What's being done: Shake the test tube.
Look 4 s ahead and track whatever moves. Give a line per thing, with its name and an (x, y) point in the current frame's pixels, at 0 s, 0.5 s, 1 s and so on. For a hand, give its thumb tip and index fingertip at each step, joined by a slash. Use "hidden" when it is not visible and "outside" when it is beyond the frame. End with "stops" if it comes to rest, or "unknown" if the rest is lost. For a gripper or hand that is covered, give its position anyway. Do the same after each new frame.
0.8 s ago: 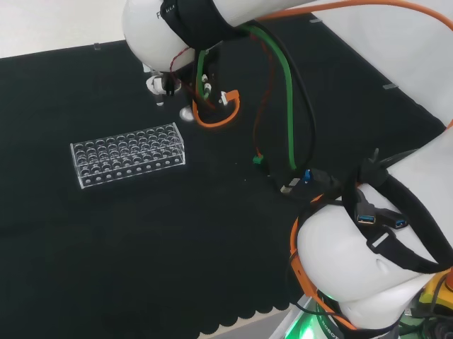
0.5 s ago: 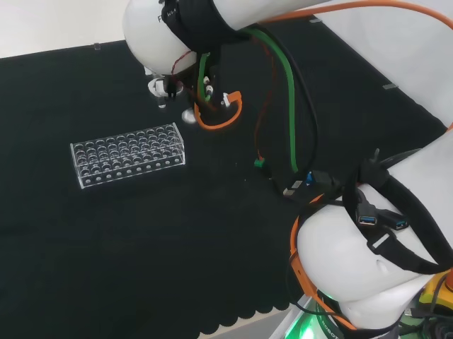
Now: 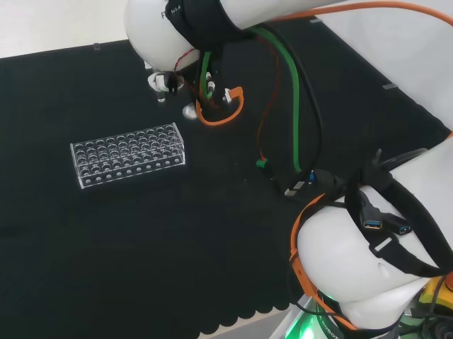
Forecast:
clear test tube: (159, 85) (167, 83) (163, 89) (170, 96) (170, 97) (166, 99) (161, 102) (176, 99) (170, 103)
robot hand: (162, 83)/(155, 81) (170, 82)/(163, 80) (166, 87)/(159, 87) (171, 93)/(166, 94) (172, 94)/(165, 97) (168, 96)/(162, 99) (164, 99)/(158, 102) (180, 95)/(174, 99) (173, 98)/(167, 102)

